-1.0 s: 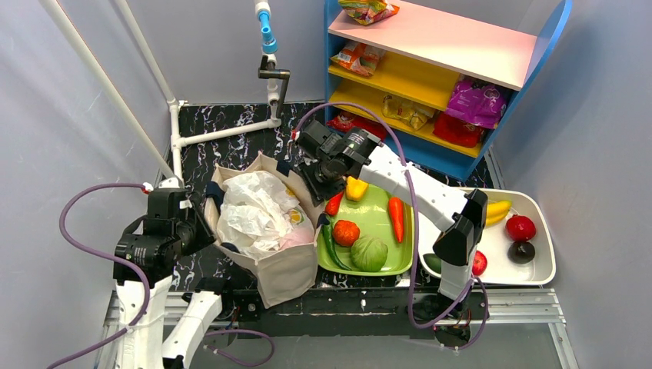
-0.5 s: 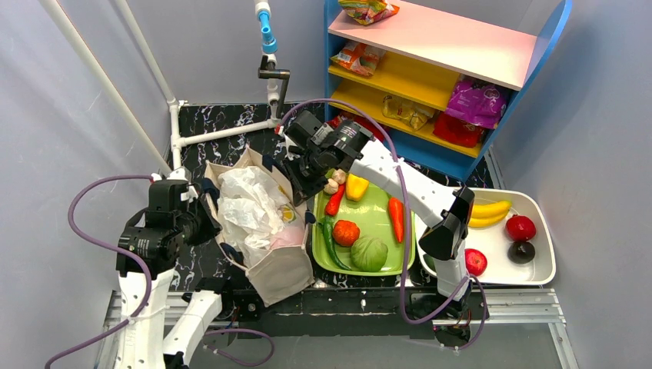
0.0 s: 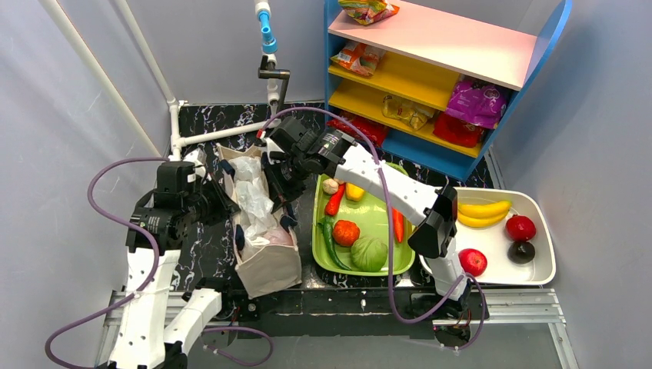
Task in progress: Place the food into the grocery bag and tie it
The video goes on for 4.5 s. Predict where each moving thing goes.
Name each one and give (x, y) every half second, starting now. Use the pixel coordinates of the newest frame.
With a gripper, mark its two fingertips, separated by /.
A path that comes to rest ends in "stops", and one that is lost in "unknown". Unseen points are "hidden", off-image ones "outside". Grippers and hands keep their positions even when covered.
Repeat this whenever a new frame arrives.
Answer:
beige grocery bag with food: (260, 222) (256, 208) (260, 180) (263, 160) stops
robot's left gripper: (241, 207)/(241, 207) (241, 198)/(241, 198) (234, 162)/(234, 162) (239, 140)/(239, 140) (234, 135)/(239, 132) (214, 139)/(242, 126) (207, 152)/(238, 139) (200, 182)/(232, 170) (200, 216)/(232, 206) (204, 226)/(235, 218)
robot's right gripper: (270, 211)/(270, 211) (263, 208)/(263, 208) (270, 171)/(270, 171) (281, 149)/(281, 149) (283, 151)/(284, 151) (279, 143)/(301, 143) (298, 134)/(322, 131) (330, 172)/(357, 168) (346, 186)/(373, 186) (352, 189)/(379, 189)

